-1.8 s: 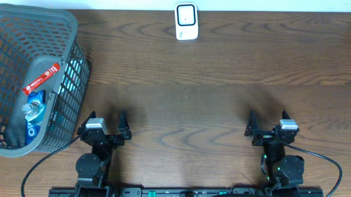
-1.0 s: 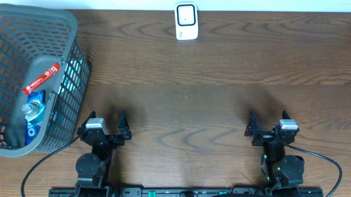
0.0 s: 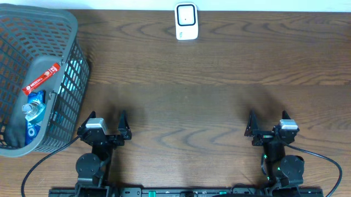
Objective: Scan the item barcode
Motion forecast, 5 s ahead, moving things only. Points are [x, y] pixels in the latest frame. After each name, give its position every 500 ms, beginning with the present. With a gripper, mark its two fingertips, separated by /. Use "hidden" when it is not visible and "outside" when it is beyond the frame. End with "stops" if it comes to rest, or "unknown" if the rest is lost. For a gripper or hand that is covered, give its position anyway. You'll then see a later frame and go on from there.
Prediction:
robot's left gripper: [95, 113]/[122, 111] [95, 113]/[122, 111] [95, 113]/[122, 111] [95, 113]/[122, 111] [95, 113]/[122, 111] [95, 113]/[122, 111] [95, 113]/[122, 111] [95, 113]/[122, 111] [94, 113]/[122, 111] [91, 106]/[120, 104] [101, 99]/[129, 100]

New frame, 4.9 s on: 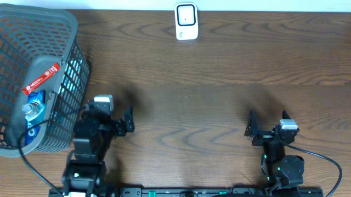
robot's left gripper: [101, 107]/[129, 107] [95, 83]/[126, 85] [85, 76]/[118, 75] [32, 65]/[62, 42] [6, 97]/[15, 62] [30, 119]/[23, 88] [36, 118]/[26, 90] [36, 121]/[24, 95] [42, 125]/[29, 101] [45, 123]/[38, 109] [43, 120]/[39, 111]

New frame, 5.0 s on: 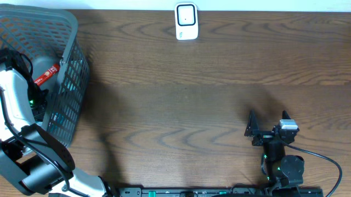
teal mouthwash bottle: hidden hidden [23, 54] [52, 57] [100, 63] [148, 69] [156, 83] [157, 88] stops
robot's left gripper: [43, 120]/[39, 111] [38, 114]/[34, 105] [17, 87]/[10, 75] [29, 42]/[21, 30] [109, 30]/[108, 17] [150, 66]/[153, 55] [148, 88]/[150, 78] [156, 92]/[157, 81] [156, 93]/[157, 79] [157, 97]/[158, 76] [157, 93]/[159, 67]

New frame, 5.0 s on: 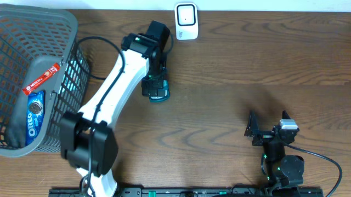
robot's left gripper: [157, 93]/[159, 67] [155, 80]/[157, 50] [139, 51]/[151, 20] [74, 47]/[95, 17] [19, 75]/[36, 40] outside/[2, 56] outside/[12, 72] outside/[14, 78] [12, 108]/[29, 88] [22, 114]/[39, 97] [29, 113]/[38, 103]

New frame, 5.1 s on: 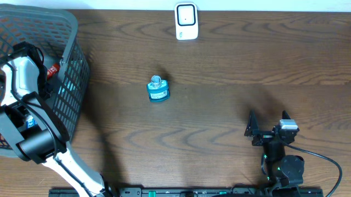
blue Oreo packet: [35, 117] [34, 118] [33, 118] [32, 119] [30, 119] [15, 97] [22, 65] [99, 43] [193, 69] [213, 91] hidden
robot's left gripper: [29, 113]/[38, 103] [25, 116]/[42, 99] [26, 120]/[42, 102] [33, 117]/[40, 109] [35, 120]/[36, 119] [2, 89]/[3, 88] outside [108, 36]/[109, 36] [208, 69]/[209, 70] [208, 92]/[210, 92] [194, 89]/[216, 96]

